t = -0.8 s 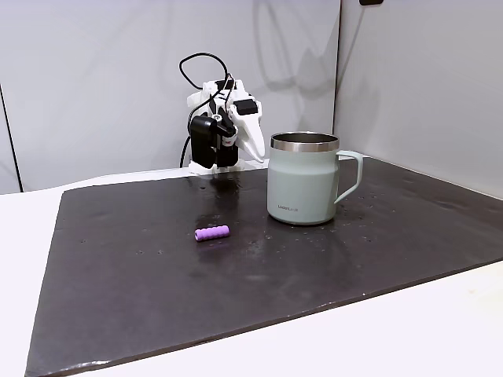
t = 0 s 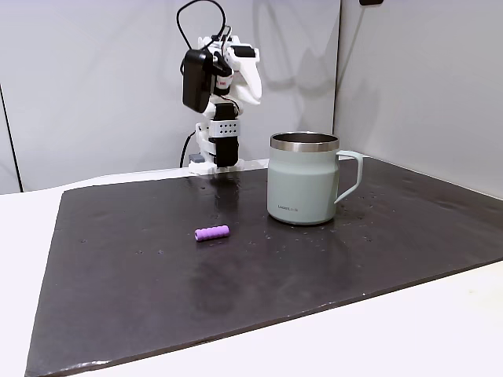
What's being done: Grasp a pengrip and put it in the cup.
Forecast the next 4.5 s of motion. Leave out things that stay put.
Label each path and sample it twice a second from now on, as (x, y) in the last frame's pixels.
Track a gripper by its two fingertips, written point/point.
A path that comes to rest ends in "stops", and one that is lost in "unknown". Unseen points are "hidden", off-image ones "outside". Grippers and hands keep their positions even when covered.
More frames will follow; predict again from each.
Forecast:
purple pen grip: (212, 233) (212, 233) (212, 233) (212, 233) (212, 233) (211, 232) (199, 205) (201, 110) (258, 74) (298, 101)
white robot gripper: (259, 98)/(259, 104) (227, 71)/(225, 77) (216, 109)/(208, 114) (211, 182)/(198, 184) (220, 231)/(204, 226) (217, 235)/(208, 230) (203, 207)/(197, 203) (205, 111)/(200, 109) (262, 74)/(255, 73) (304, 98)/(293, 98)

